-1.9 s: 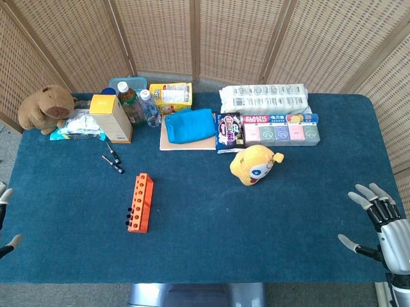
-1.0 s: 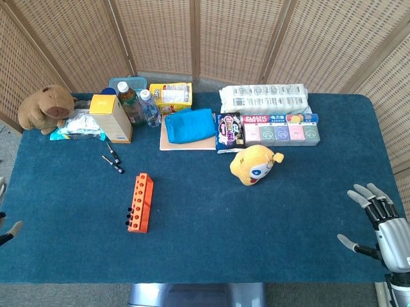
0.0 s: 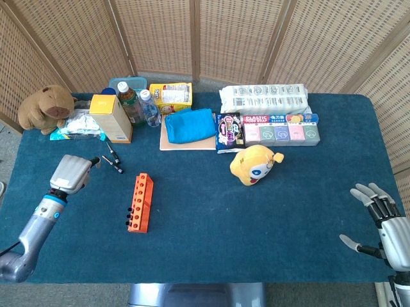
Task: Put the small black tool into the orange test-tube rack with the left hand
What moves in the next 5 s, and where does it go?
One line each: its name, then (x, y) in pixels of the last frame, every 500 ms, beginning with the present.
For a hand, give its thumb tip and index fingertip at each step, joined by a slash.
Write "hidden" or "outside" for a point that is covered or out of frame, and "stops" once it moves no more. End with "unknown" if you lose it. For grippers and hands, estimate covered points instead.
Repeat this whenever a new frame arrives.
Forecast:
small black screwdriver: (113, 153) (113, 153) (113, 153) (113, 153) (113, 153) (113, 153) (113, 153) (113, 153) (115, 152) (122, 146) (122, 146)
left robot hand: (88, 178)/(99, 167) (101, 174)/(112, 162) (105, 173)/(116, 162) (112, 172)/(119, 164) (117, 170)/(122, 163) (120, 171)/(124, 165) (121, 171)/(125, 166) (122, 171)/(125, 167) (122, 171)/(124, 168) (118, 172)/(121, 169) (104, 175)/(109, 171)

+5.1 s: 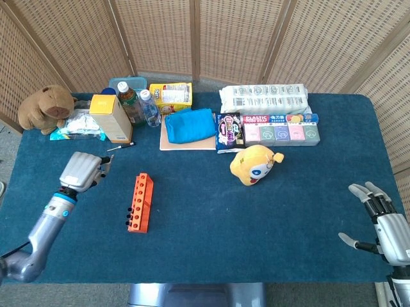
small black screwdriver: (108, 166) (90, 177) (93, 188) (103, 189) (115, 192) (118, 198) (117, 204) (121, 202) (125, 203) (128, 203) (128, 203)
left robot hand: (102, 176)/(107, 171) (84, 187)/(88, 182) (86, 195)/(89, 190) (95, 195)/(99, 189) (107, 196)/(110, 190) (111, 201)/(114, 195) (110, 206)/(113, 200) (115, 205)/(118, 198) (119, 206)/(121, 199) (123, 205)/(126, 199) (124, 206)/(126, 199)

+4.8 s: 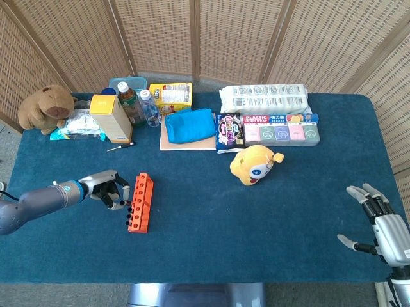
left robot hand: (123, 206)/(126, 200) (125, 205)/(127, 199) (125, 206)/(127, 200) (124, 207)/(126, 200) (124, 207)/(128, 200) (123, 205)/(132, 195) (121, 204)/(133, 190) (116, 206)/(128, 191) (119, 208)/(130, 193) (124, 211)/(135, 197) (123, 212)/(135, 198)

